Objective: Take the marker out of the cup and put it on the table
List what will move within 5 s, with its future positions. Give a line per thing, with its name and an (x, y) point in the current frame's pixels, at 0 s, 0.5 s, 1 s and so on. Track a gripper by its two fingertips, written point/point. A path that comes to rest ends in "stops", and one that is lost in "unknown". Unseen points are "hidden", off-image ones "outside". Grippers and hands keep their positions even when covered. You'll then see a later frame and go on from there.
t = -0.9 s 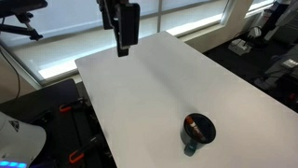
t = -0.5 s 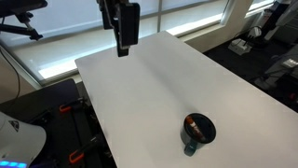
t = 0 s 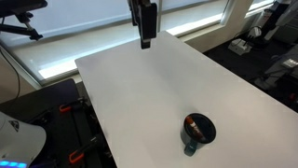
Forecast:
gripper: (146, 47)/(137, 26) (164, 72)/(163, 51) (176, 82)/(174, 61) (175, 90)/(175, 70) (188, 103)/(190, 83) (183, 112)/(188, 92) (183, 114)/(190, 95) (187, 115)/(193, 95) (188, 121)/(194, 100) (188, 122)/(192, 109) (192, 123)/(196, 110)

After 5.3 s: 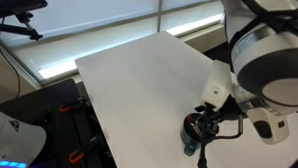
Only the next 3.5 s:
red and white marker: (196, 128) (197, 127) (198, 126) (199, 124) (196, 102) (186, 86) (170, 84) hidden
dark teal mug: (197, 133) (199, 133) (200, 133) (201, 133) (203, 132) stops
gripper: (193, 123)/(197, 111) (192, 125)/(196, 114) (192, 121)/(193, 117) (192, 120)/(193, 115) (196, 96)/(196, 91) (178, 82)/(177, 78) (160, 89)/(157, 85) (149, 103)/(146, 100)

